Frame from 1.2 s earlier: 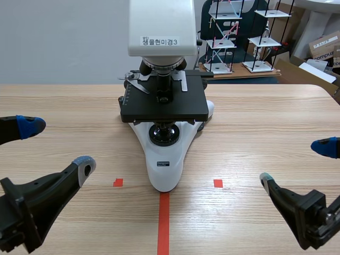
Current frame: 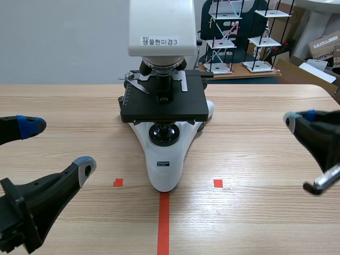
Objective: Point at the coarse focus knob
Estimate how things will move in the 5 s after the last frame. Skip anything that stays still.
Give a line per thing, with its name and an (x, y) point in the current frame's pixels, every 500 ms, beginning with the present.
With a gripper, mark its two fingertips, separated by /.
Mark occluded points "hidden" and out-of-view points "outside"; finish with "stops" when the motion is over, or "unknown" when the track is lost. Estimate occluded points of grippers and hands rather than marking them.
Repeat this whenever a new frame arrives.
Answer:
robot's left gripper: (46, 130)/(89, 164) (46, 130)/(89, 164) (46, 130)/(89, 164) (46, 130)/(89, 164) (46, 130)/(89, 164) (46, 130)/(89, 164) (46, 130)/(89, 164) (46, 130)/(89, 164) (48, 154)/(88, 188) (48, 157)/(88, 192) (50, 158)/(89, 193)
robot's right gripper: (298, 120)/(298, 120) outside (259, 28)/(259, 28) (222, 37)/(222, 37) (220, 45)/(221, 45) stops

